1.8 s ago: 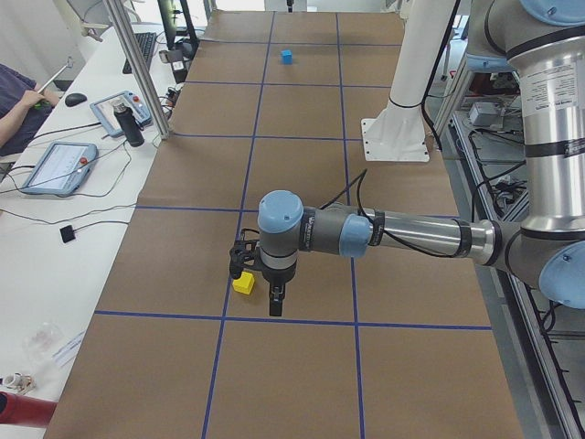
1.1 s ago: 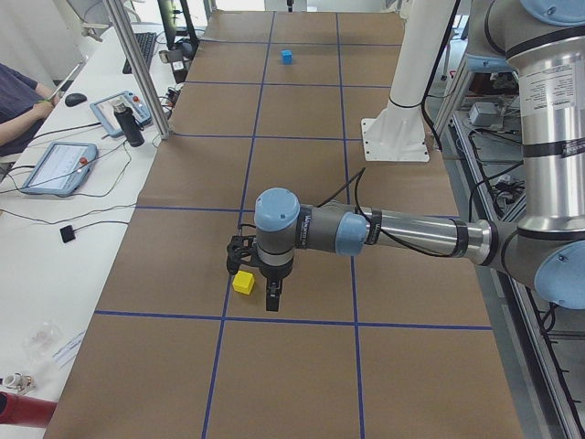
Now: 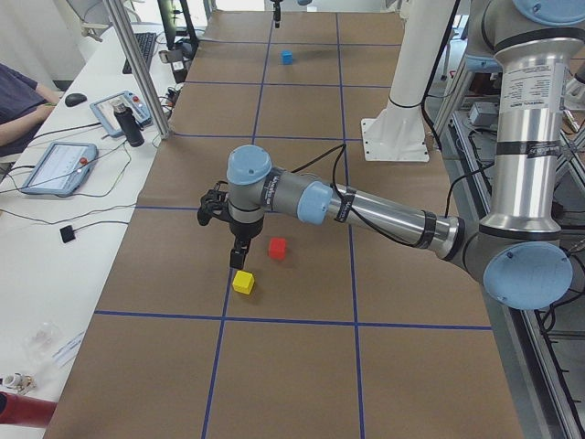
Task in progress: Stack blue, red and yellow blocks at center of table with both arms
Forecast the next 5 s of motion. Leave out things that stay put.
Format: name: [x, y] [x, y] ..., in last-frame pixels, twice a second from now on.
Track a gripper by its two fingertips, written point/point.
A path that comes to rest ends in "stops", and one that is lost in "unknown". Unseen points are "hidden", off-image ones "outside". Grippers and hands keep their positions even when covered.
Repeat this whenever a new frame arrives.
blue block: [286, 57] [286, 57] [286, 57] [285, 58] [284, 58] [266, 66] [268, 95] [273, 126] [279, 131] stops
robot's left gripper: [239, 267]/[249, 239] [236, 261]/[245, 233] [236, 260]/[244, 232] [236, 259]/[244, 231] [239, 255]/[247, 227] [240, 255]/[247, 227] [240, 258]/[248, 229] [242, 260]/[249, 232] [242, 261]/[249, 232] [243, 261]/[250, 233] [245, 252]/[249, 224]
robot's right gripper: [280, 33]/[278, 25] [283, 54]/[280, 47] [286, 60]/[283, 52] [288, 62]/[285, 55] [286, 62]/[284, 58] [265, 69]/[264, 65] [259, 105]/[259, 98] [271, 131]/[272, 124] [277, 137]/[278, 130] [278, 139]/[279, 127] [268, 117]/[271, 106]

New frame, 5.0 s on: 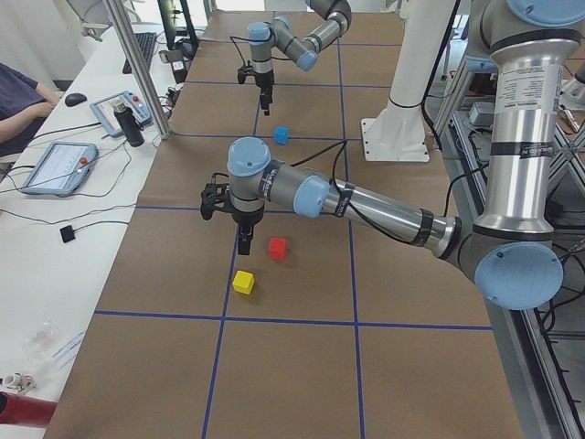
red block: [277, 248] [277, 248] [277, 248] [277, 248] [277, 248] [277, 246] [276, 239] [274, 188] [271, 137] [275, 118] [282, 117]
robot's left gripper: [244, 253]/[249, 224] [259, 243]/[263, 218] [272, 257]/[274, 233] [274, 258]/[276, 235] [274, 256]/[276, 233] [277, 256]/[279, 235] [275, 249]/[276, 236] [264, 192]/[265, 181] [267, 136]/[267, 127] [276, 120]/[278, 112] [280, 123]/[284, 115]
robot's right gripper: [269, 119]/[271, 107] [264, 81]/[265, 71] [264, 67]/[263, 57] [264, 65]/[263, 55] [265, 65]/[264, 54] [266, 66]/[265, 55] [266, 66]/[265, 56] [266, 66]/[265, 55] [264, 61]/[263, 51] [264, 55]/[263, 45] [263, 54]/[264, 45]

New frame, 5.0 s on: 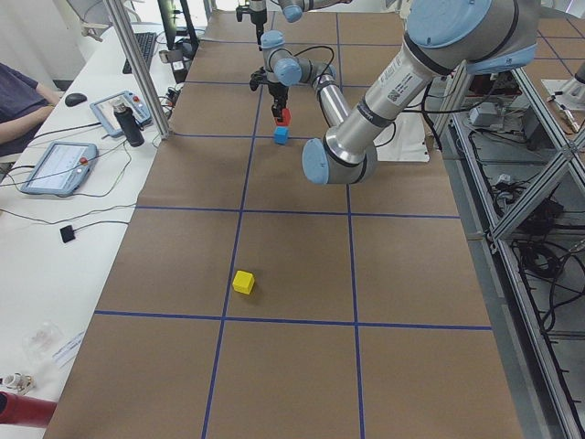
robot's left gripper: [280, 123]/[284, 115] [279, 128]/[282, 119] [278, 129]/[282, 120] [277, 131]/[281, 122] [276, 129]/[281, 115] [260, 127]/[266, 112] [234, 184]/[246, 167] [214, 261]/[231, 241] [219, 294]/[235, 271] [225, 288]/[239, 264] [230, 292]/[241, 267]

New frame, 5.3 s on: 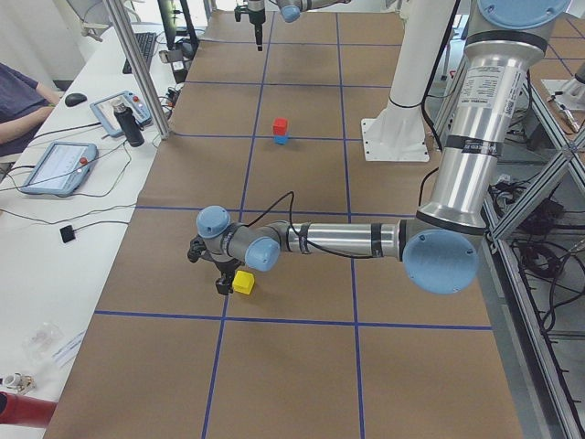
yellow block: [243, 282] [243, 282] [243, 282] [245, 251] [248, 198] [250, 145] [264, 109] [282, 108] [282, 113] stops
robot's left gripper: [230, 291]/[241, 267] [236, 290]/[246, 266] [238, 298]/[249, 274] [239, 289]/[246, 273] [235, 256]/[241, 243] [243, 161]/[246, 150] [265, 111]/[267, 102] [282, 115]/[283, 107] [280, 121]/[282, 113] stops

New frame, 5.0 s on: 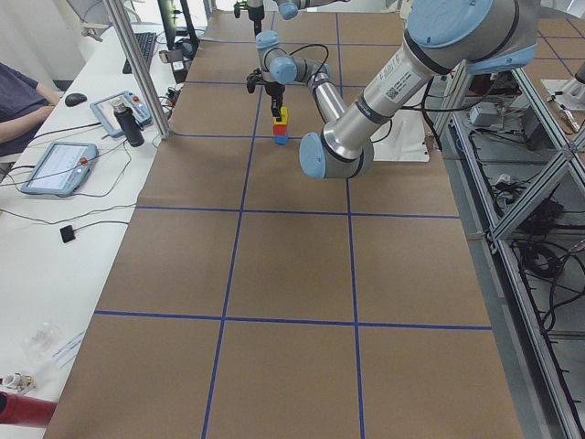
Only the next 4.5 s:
robot's left gripper: [279, 122]/[281, 114] [279, 122]/[281, 112] [273, 118]/[275, 104] [265, 127]/[270, 110] [240, 190]/[251, 171] [219, 290]/[234, 262] [218, 329]/[232, 298] [230, 319]/[240, 288] [244, 313]/[252, 282] [244, 311]/[251, 280]
robot's right gripper: [262, 51]/[262, 41] [262, 51]/[262, 41] [261, 50]/[261, 41] [258, 45]/[259, 35] [260, 35]/[260, 25] [272, 14]/[273, 6] [289, 9]/[291, 3] stops

